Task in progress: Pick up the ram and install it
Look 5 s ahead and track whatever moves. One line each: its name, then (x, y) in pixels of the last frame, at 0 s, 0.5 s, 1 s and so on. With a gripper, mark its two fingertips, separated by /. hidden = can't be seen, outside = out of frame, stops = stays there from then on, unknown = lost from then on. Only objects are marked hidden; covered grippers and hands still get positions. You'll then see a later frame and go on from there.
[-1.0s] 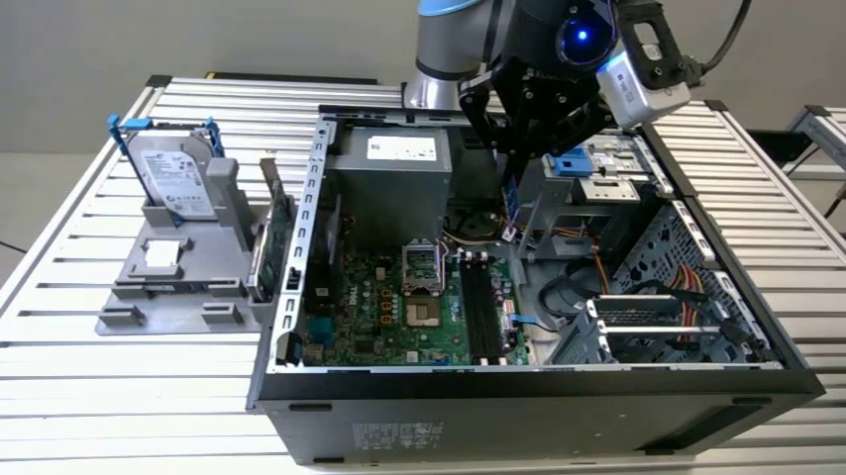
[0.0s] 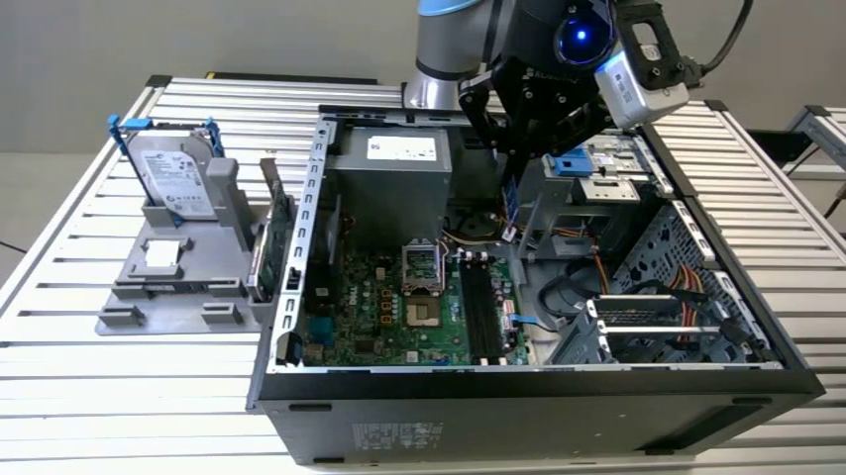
blue RAM stick: (508, 182) (509, 184) (511, 188) (516, 194) (519, 202) (521, 208) (521, 213) (521, 218) (520, 221) (518, 224) (518, 228)
gripper: (508, 181)/(508, 181) (508, 182)/(508, 182) (511, 186)/(511, 186) (516, 193)/(516, 193) (520, 201)/(520, 201) (523, 209)/(523, 209) (523, 213)/(523, 213) (522, 217)/(522, 217) (521, 220)/(521, 220) stops

